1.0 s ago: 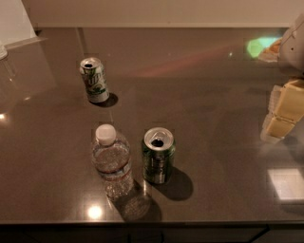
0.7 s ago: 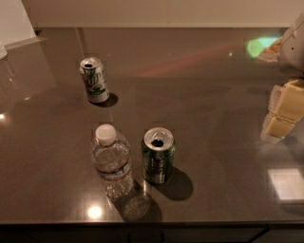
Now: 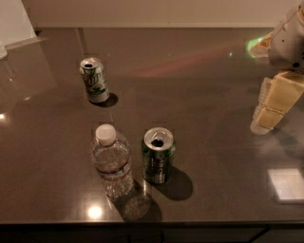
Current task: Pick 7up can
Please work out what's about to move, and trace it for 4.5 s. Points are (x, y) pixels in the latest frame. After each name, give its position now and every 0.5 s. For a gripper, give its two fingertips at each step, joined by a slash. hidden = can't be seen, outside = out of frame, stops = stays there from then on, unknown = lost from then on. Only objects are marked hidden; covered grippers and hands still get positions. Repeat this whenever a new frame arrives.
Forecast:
robot gripper: (257, 130)/(251, 52) (236, 118)/(233, 45) (207, 108)/(210, 41) (164, 100)/(174, 39) (131, 95)/(146, 41) (106, 95)/(125, 45) (90, 95)/(111, 48) (81, 93)/(101, 54) (79, 84)/(91, 65) (80, 75)/(92, 58)

